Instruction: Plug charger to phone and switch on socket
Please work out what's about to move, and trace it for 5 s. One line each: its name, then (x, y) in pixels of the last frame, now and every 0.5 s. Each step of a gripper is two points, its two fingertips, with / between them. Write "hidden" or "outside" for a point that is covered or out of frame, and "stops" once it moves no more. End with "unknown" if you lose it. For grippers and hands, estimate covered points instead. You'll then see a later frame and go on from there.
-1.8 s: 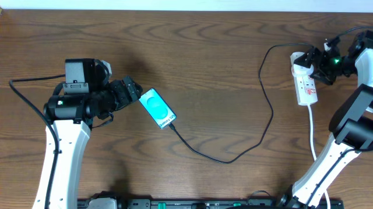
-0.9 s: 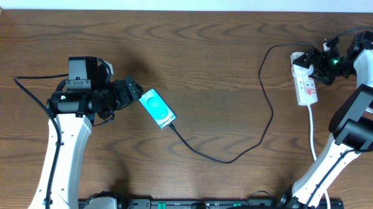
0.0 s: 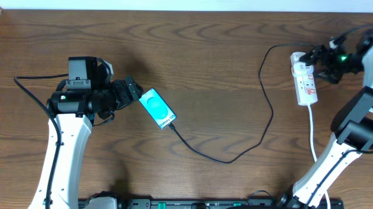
robot's left gripper: (119, 102)/(141, 90) (119, 99)/(141, 87) (114, 95)/(137, 84) (113, 95)/(137, 84) (113, 95)/(137, 84) (113, 101)/(137, 89) (103, 129)/(129, 116) (95, 137)/(122, 126) (94, 112)/(120, 108) (99, 121)/(123, 116) (100, 125)/(124, 119)
robot's right gripper: (301, 60)/(315, 74) (329, 53)/(345, 69) (342, 31)/(372, 38) (354, 40)/outside stops

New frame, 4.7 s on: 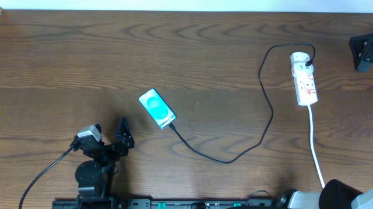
robot's right gripper: (354, 41)/outside (354, 41)/outside (354, 41)/outside (355, 38)/outside (305, 46)/(348, 35) (275, 96)/(319, 82) (263, 117)/(299, 106) (265, 121)/(297, 116) (269, 119)/(301, 118) stops

